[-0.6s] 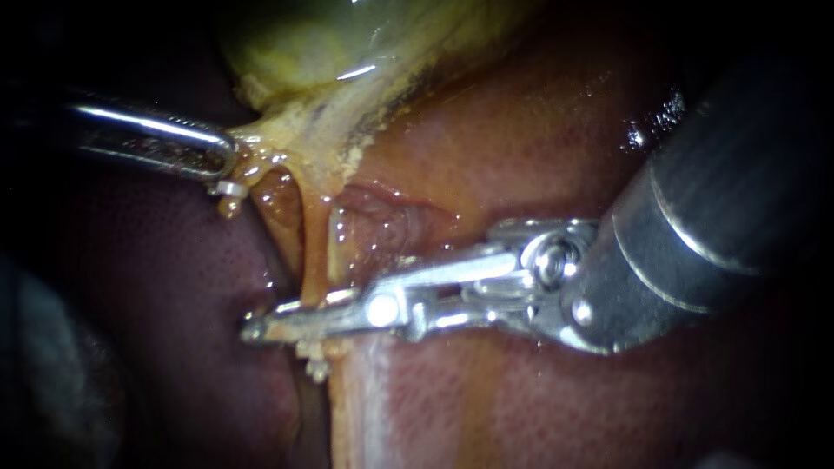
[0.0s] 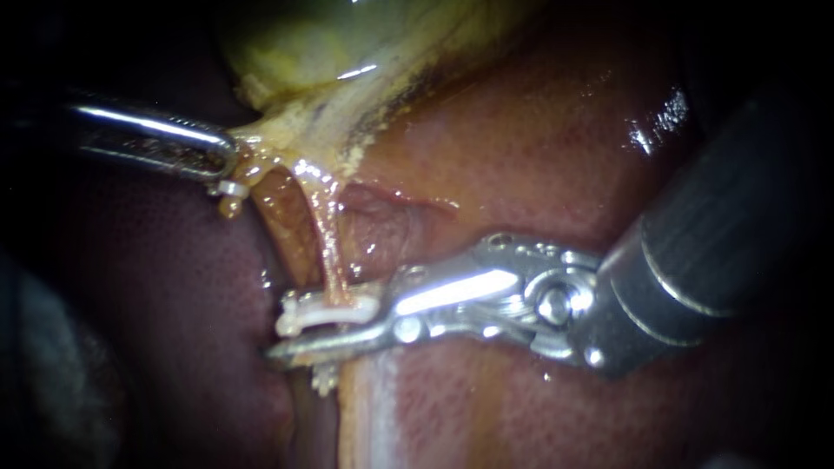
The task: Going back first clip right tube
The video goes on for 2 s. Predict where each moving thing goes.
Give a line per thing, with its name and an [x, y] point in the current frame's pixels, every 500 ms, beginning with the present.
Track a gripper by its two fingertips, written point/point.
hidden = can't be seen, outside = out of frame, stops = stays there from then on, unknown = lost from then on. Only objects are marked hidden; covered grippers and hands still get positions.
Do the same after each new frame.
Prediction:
white surgical clip: [327, 314] [329, 316] [331, 317] [339, 321] [345, 324]
green gallbladder with ducts: [351, 86] [350, 86] [349, 86] [357, 91] [365, 96]
left gripper: [236, 147]/[228, 169] [235, 148]/[227, 170] [234, 149]/[226, 170] [246, 154]/[238, 175] [258, 159]/[250, 180]
right gripper: [283, 301]/[268, 354] [359, 273]/[352, 344] [436, 244]/[435, 333] [481, 232]/[482, 327] [495, 231]/[496, 326]

